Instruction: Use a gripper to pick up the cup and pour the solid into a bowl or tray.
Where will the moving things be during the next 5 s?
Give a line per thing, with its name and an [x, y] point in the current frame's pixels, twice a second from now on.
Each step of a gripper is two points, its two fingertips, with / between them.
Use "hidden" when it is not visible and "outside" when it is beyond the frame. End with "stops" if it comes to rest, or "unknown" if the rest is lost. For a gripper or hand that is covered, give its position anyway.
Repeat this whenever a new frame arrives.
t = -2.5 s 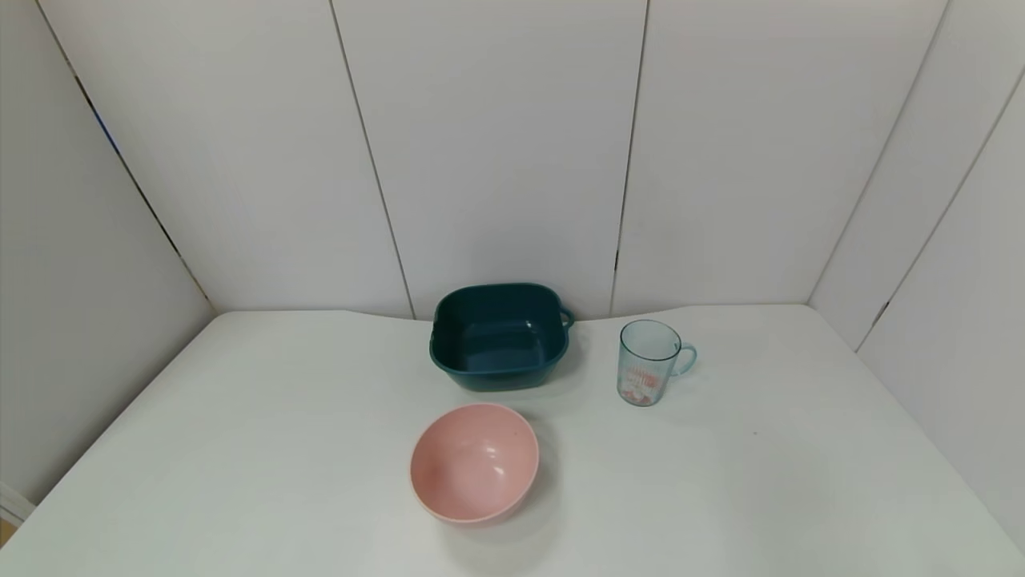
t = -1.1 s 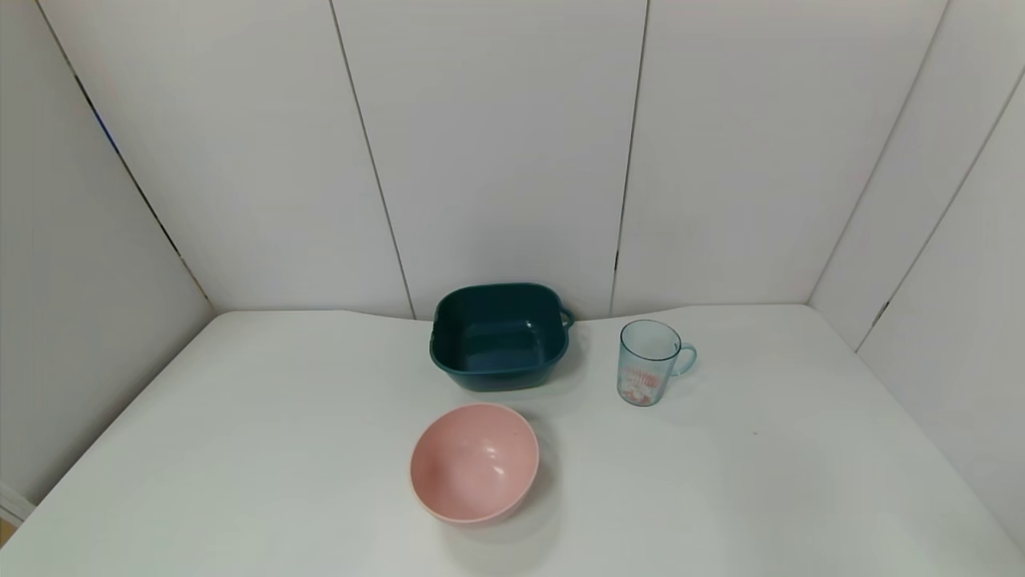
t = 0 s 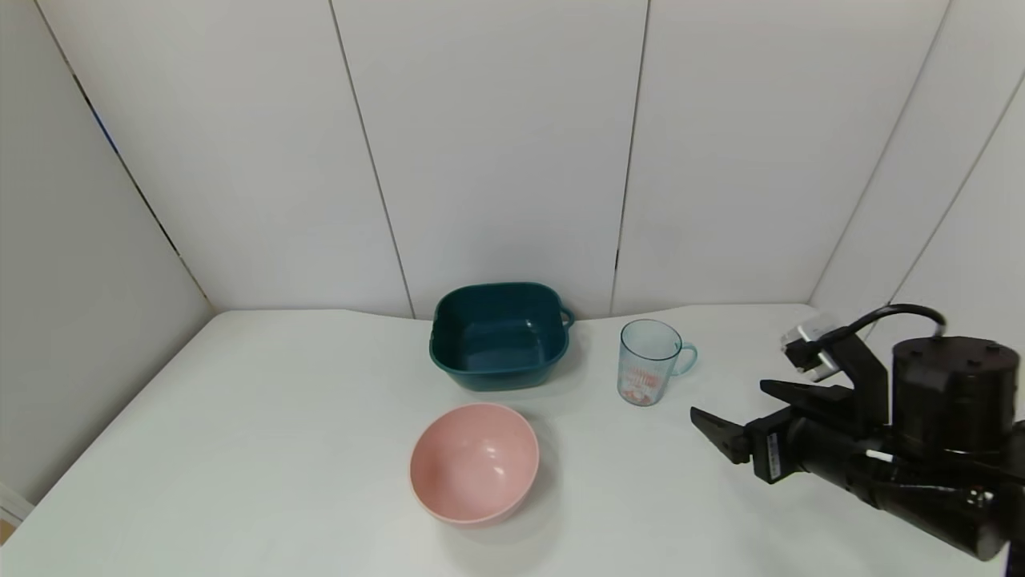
robot's right gripper: [694, 417]/[761, 389] [651, 412]/[713, 391] [634, 397]/[696, 385] [625, 389]/[685, 379] [618, 376]/[677, 367] [615, 371]/[674, 363] [616, 365]/[675, 357] [616, 366]/[674, 357] [615, 366]/[673, 357] [621, 366]/[667, 359] [626, 365]/[672, 356]

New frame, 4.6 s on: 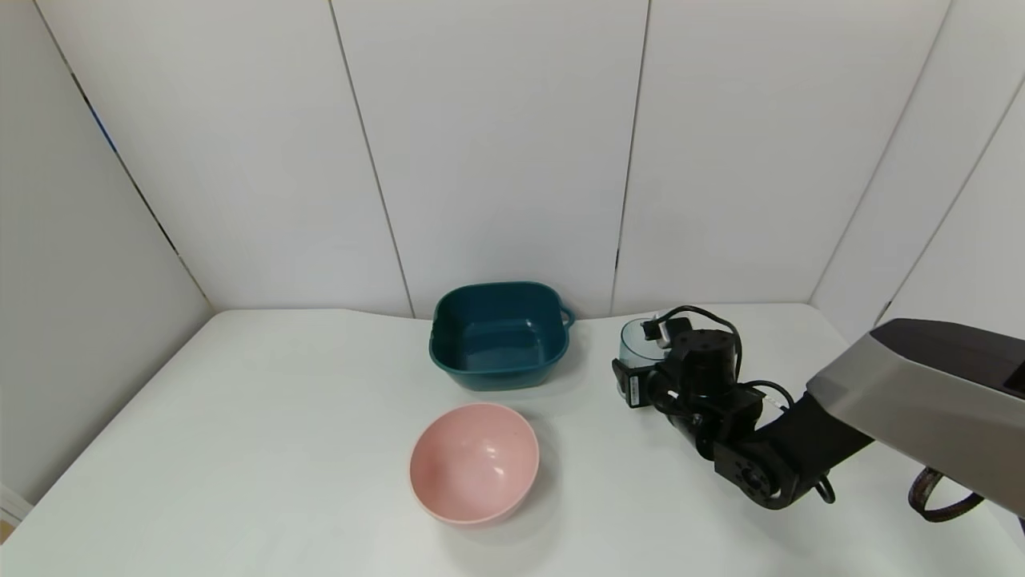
translucent blue cup: [650, 362] [656, 356] [647, 349] [636, 341] [621, 345] [596, 382] [578, 404] [571, 404] [563, 404] [559, 399] [559, 390]
small pink and white pieces: hidden hidden hidden hidden hidden hidden [605, 446] hidden hidden hidden [594, 399]
robot's right gripper: [621, 366]/[667, 359] [628, 362]/[674, 354] [633, 345]/[682, 328] [618, 339]/[668, 308] [590, 355]/[638, 314] [571, 387]/[612, 339] [567, 421]/[600, 367] [565, 434]/[592, 378] [559, 426]/[580, 368] [554, 424]/[568, 366] [556, 417]/[563, 358]

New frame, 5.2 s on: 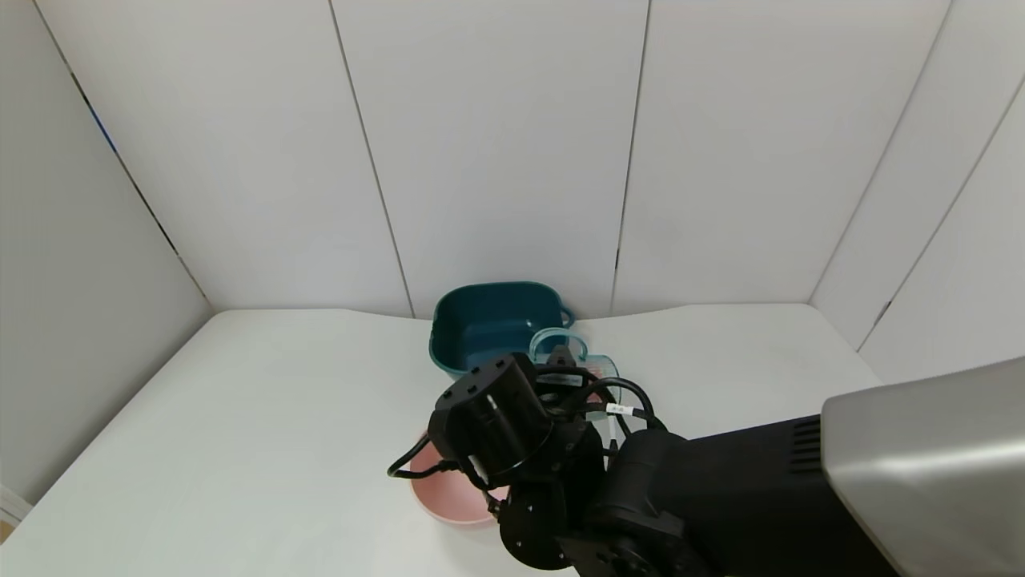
translucent blue cup: [559, 386] [562, 381] [556, 386] [550, 393] [547, 397] [546, 399] [542, 401] [538, 402] [533, 400] [529, 395] [526, 373]
small pink and white pieces: [594, 399] [598, 385] [590, 386] [581, 392] [574, 395] [566, 397] [527, 412] [487, 428] hidden hidden hidden
robot's right gripper: [560, 414]/[563, 354] [571, 410]/[563, 351] [565, 417]/[555, 359] [561, 420]/[548, 363] [560, 423]/[539, 367] [563, 422]/[536, 368] [559, 421]/[527, 367] [558, 424]/[523, 373] [558, 422]/[518, 372] [554, 417]/[512, 367] [543, 404]/[508, 351]

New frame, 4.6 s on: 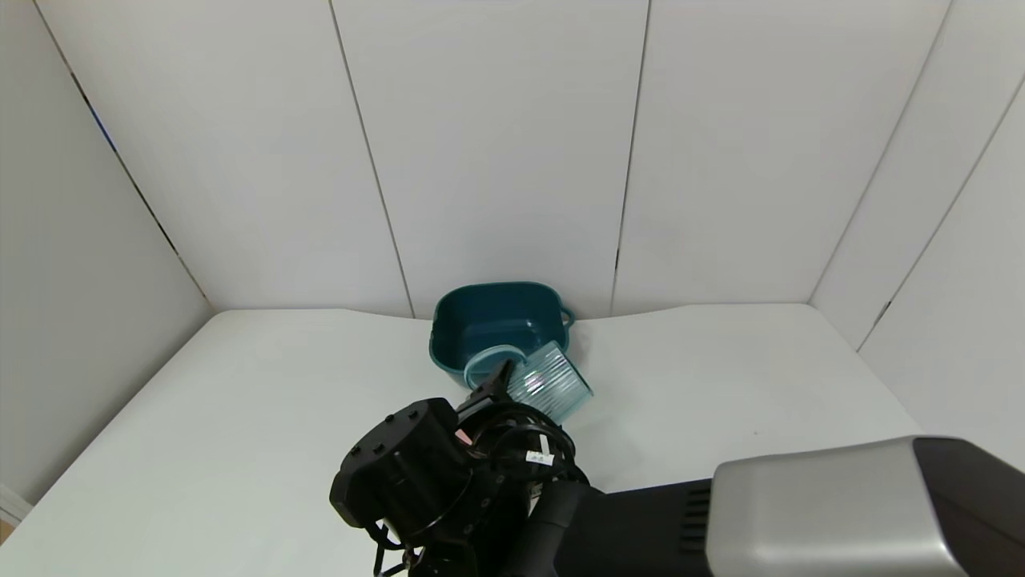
translucent blue cup: [528, 394] [526, 367] [546, 322] [573, 297] [588, 294] [598, 301] [607, 307] [628, 305] [628, 317] [624, 333] [622, 348]
robot's right gripper: [553, 417]/[512, 367] [541, 394]/[510, 340] [552, 349]/[540, 290] [561, 325]/[579, 272] [573, 299]/[613, 262] [588, 290]/[640, 273] [584, 310]/[637, 295] [600, 310]/[653, 303] [599, 320]/[650, 315] [599, 335]/[648, 331] [595, 352]/[643, 348]

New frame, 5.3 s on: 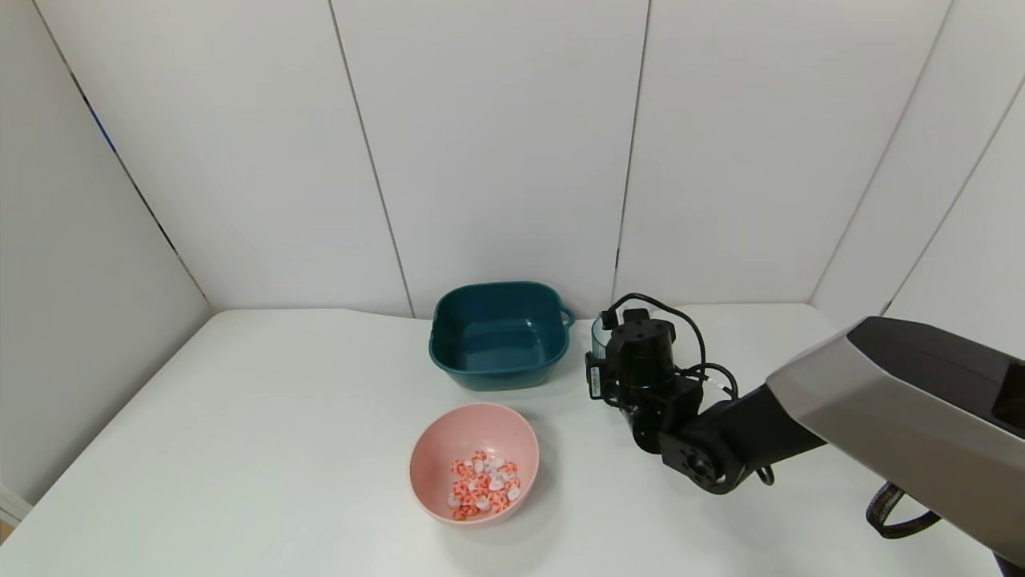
robot's right gripper: [595, 358]/[643, 354] [595, 361]/[648, 357] [594, 362]/[652, 358] [593, 365]/[653, 359] [594, 377]/[656, 369] [593, 393]/[659, 385] [614, 407]/[688, 390] [655, 402]/[737, 382] [704, 452]/[789, 419] [791, 477]/[879, 429] [868, 518]/[944, 448]

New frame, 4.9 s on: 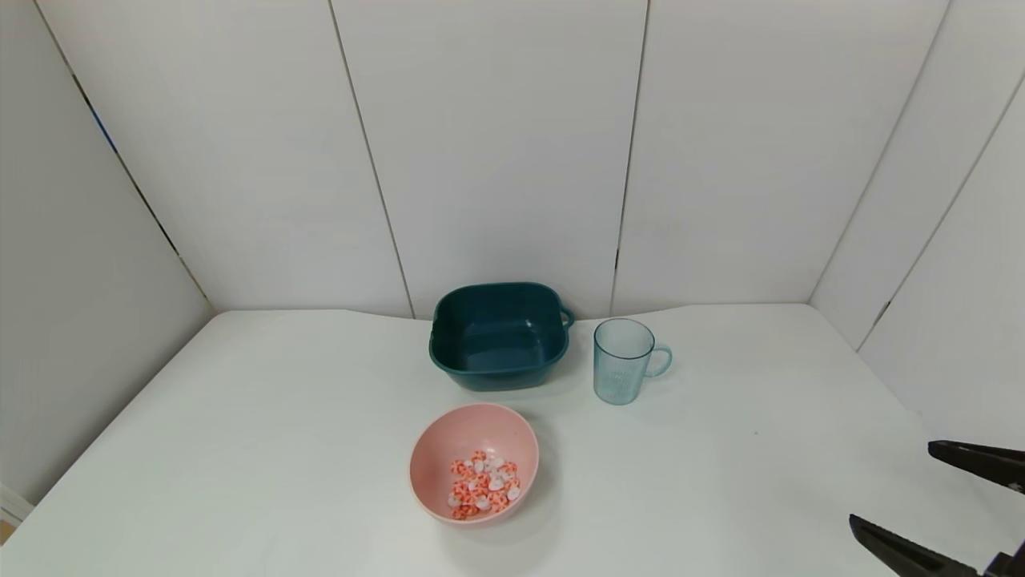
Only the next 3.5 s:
robot's right gripper: [859, 522]/[935, 450] [948, 509]/outside outside outside outside outside outside outside

